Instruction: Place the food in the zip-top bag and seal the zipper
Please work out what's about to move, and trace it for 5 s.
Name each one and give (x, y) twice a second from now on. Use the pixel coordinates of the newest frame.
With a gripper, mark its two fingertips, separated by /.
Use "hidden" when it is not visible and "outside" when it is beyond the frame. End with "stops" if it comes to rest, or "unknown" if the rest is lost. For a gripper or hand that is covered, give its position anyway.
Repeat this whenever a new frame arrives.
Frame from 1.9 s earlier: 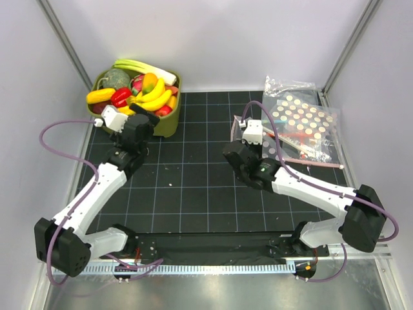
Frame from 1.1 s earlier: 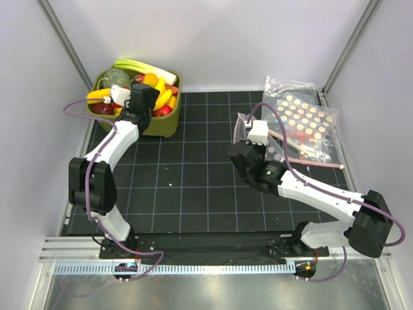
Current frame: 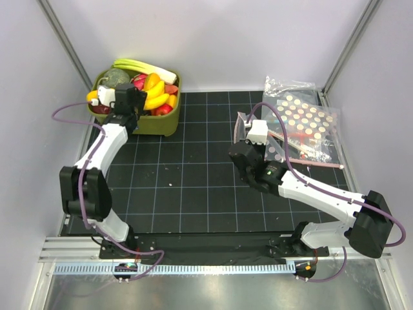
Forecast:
yellow banana bunch: (151, 99) (157, 111) (193, 161) (222, 213) (227, 220) (227, 220) (228, 218) (224, 207) (214, 190) (213, 159) (220, 156)
yellow-green mango: (152, 83) (166, 92) stops
clear dotted zip-top bag: (259, 142) (258, 142) (254, 144) (254, 145) (256, 144) (259, 145) (259, 145) (258, 147) (255, 151) (247, 155) (247, 155)
robot's left gripper: (138, 105)/(142, 92) (138, 102)/(139, 96) (154, 125)/(166, 108) (173, 159)/(194, 157) (195, 181)/(212, 196) (215, 204)/(221, 228) (221, 208)/(225, 231) (219, 213)/(221, 222) (210, 196)/(214, 204) (206, 165)/(213, 171) (217, 155)/(225, 160)
robot's right gripper: (254, 143)/(255, 144) (252, 144)/(252, 144) (247, 145)/(247, 145) (247, 147)/(248, 147) (252, 145)/(252, 145) (257, 142)/(257, 143) (256, 143)/(256, 143) (257, 143)/(257, 143) (251, 146)/(251, 146) (238, 152)/(238, 152) (238, 151)/(238, 151)

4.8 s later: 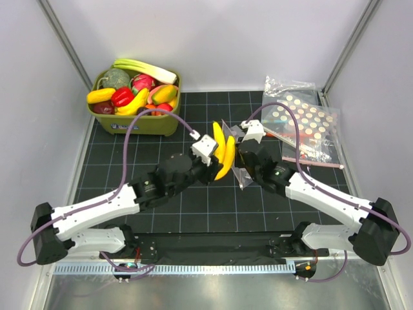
yellow banana bunch: (221, 154) (218, 159) (219, 169) (206, 171) (196, 165) (197, 157) (202, 146) (210, 144) (214, 140) (212, 137) (218, 142)
clear dotted zip-top bag: (247, 155) (248, 155) (251, 156) (246, 157) (246, 155) (236, 158) (229, 167) (215, 168) (212, 169) (211, 178) (214, 190)
robot's left gripper: (215, 158)/(223, 164) (215, 159)/(222, 164) (220, 170)/(227, 174) (203, 179)/(209, 182) (193, 166)/(200, 169) (195, 160)/(201, 163) (200, 154)/(204, 160) (209, 151)/(212, 159) (214, 147)/(216, 155) (207, 144)/(205, 153) (219, 150)/(215, 158)
robot's right gripper: (236, 151)/(237, 151) (238, 150)/(239, 150) (237, 151)/(237, 151) (233, 157)/(234, 157) (230, 157)/(231, 157) (221, 158)/(221, 158) (208, 165)/(208, 165) (204, 167)/(204, 167) (204, 168)/(204, 167) (207, 170)/(207, 170) (214, 181)/(215, 180)

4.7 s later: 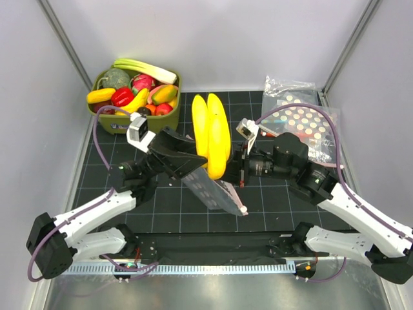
yellow banana bunch: (211, 136) (224, 147) (226, 160) (222, 167) (214, 161) (213, 150) (212, 146) (219, 156) (234, 184) (235, 180) (228, 154)
clear dotted zip-top bag: (211, 182) (216, 197) (224, 189) (230, 188) (220, 181) (214, 179) (223, 184) (246, 170) (239, 174) (233, 163) (228, 139)
robot's left gripper: (210, 147)/(206, 156) (220, 157)/(215, 165) (222, 169)/(218, 176) (219, 178)/(215, 187) (209, 168)/(209, 177) (211, 159)/(212, 168) (210, 153)/(213, 161) (216, 153)/(224, 167) (209, 150)/(222, 163) (193, 145)/(213, 148) (175, 144)/(196, 141)
robot's right gripper: (212, 174)/(212, 174) (219, 182)/(219, 182) (223, 180)/(223, 180) (229, 176)/(229, 176) (219, 172)/(220, 171) (220, 165)/(220, 165) (230, 158)/(230, 158) (231, 153)/(231, 153) (233, 151)/(233, 151) (235, 138)/(236, 138) (222, 134)/(222, 134)

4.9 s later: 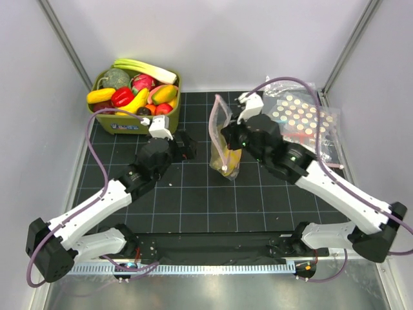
yellow banana bunch: (227, 154) (238, 160) (246, 172) (247, 174) stops
yellow-green mango: (165, 94) (165, 94) (165, 94) (165, 94) (165, 94) (165, 94) (162, 96) (161, 88) (168, 84) (191, 111) (211, 137)
clear dotted zip-top bag: (226, 139) (247, 143) (239, 158) stops
robot's left gripper: (175, 144)/(196, 141) (178, 147)/(199, 145) (177, 146)/(198, 142) (169, 109)/(192, 103) (154, 101)/(177, 99) (158, 85)/(180, 88) (154, 92)/(174, 96) (159, 98)/(172, 100) (156, 85)/(171, 85) (192, 127)/(204, 126) (206, 149)/(219, 153)
robot's right gripper: (223, 130)/(223, 130) (257, 124)/(258, 124) (229, 142)/(229, 142) (227, 143)/(228, 142) (229, 141)/(230, 141) stops

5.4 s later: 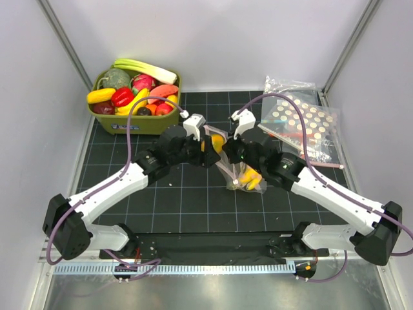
robot's left gripper: (208, 153)/(220, 158) (208, 155)/(221, 159) (206, 154)/(223, 158) (200, 154)/(216, 158) (201, 158)/(205, 159) (203, 163)/(203, 163) (220, 152)/(220, 152) (187, 140)/(199, 141) (165, 118)/(188, 113) (155, 106)/(177, 102) (148, 112)/(169, 108)

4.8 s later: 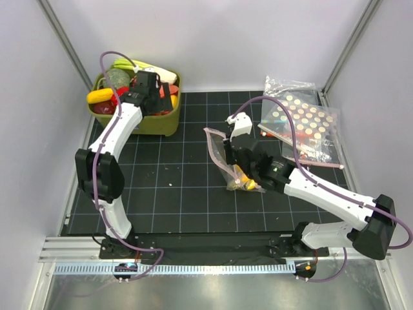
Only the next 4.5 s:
yellow banana bunch: (248, 178) (248, 178) (248, 178) (248, 178) (248, 178) (248, 178) (246, 179) (243, 181) stops
red apple: (163, 110) (163, 110) (161, 110) (161, 111) (163, 110) (177, 116) (200, 141) (210, 152) (216, 158) (225, 168)
clear dotted zip-top bag: (236, 162) (234, 163) (234, 163) (234, 163) (234, 163) (234, 163) (235, 163) (233, 166) (231, 170) (235, 167)
robot's left gripper: (147, 111)/(168, 107) (152, 111)/(172, 108) (158, 111)/(172, 109) (153, 108)/(168, 105) (153, 107)/(168, 103) (171, 115)/(184, 111) (195, 141)/(206, 142) (203, 144)/(215, 146) (213, 153)/(227, 156) (204, 150)/(222, 156)
robot's right gripper: (226, 146)/(226, 146) (225, 147)/(225, 147) (224, 147)/(225, 147) (224, 147)/(225, 147) (224, 147)/(225, 147) (225, 148)/(225, 148) (225, 147)/(226, 147) (222, 151)/(222, 150) (219, 153)/(220, 153) (232, 145)/(232, 145)

